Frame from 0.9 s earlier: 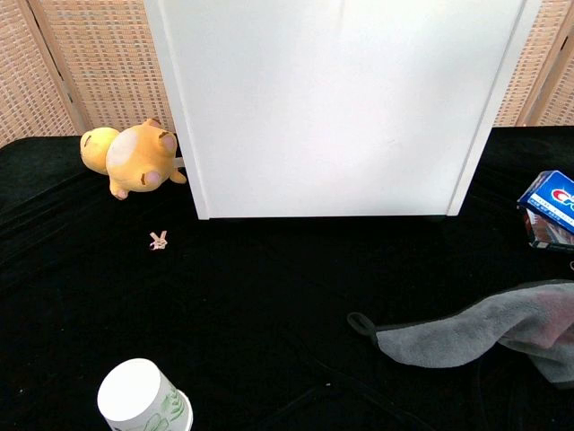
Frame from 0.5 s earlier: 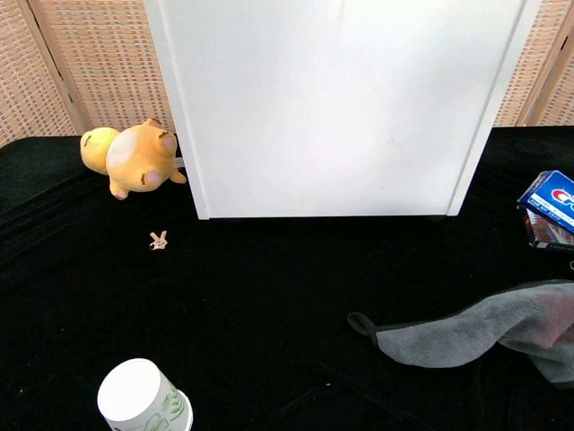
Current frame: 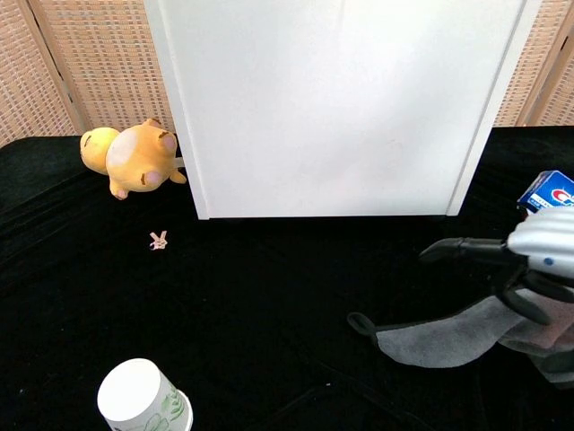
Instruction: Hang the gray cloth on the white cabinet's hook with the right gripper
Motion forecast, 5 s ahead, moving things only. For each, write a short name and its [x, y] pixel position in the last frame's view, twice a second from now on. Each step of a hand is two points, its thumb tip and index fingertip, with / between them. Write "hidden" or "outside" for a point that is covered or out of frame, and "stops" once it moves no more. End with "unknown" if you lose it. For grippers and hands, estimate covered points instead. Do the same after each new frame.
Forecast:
gray cloth: [498, 330] [498, 330] [503, 337] [512, 325] [507, 254] [464, 130] [443, 106] [439, 105] [433, 103] [431, 105] [434, 119]
right robot hand: [548, 321]/[420, 259] [492, 370]/[400, 297] [486, 364]/[427, 313] [485, 331]/[453, 292] [473, 228]/[450, 186] [483, 86]/[463, 31] [448, 57]/[426, 3] [441, 56]/[419, 3] [434, 52]/[412, 2] [429, 56]/[406, 9] [434, 79]/[406, 26]

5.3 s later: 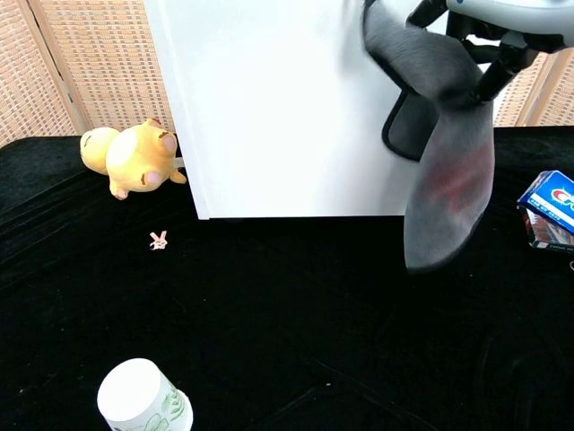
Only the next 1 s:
gray cloth: [436, 128] [346, 186] [350, 186]
right robot hand: [443, 99]/[407, 32] [494, 108]/[432, 24] outside

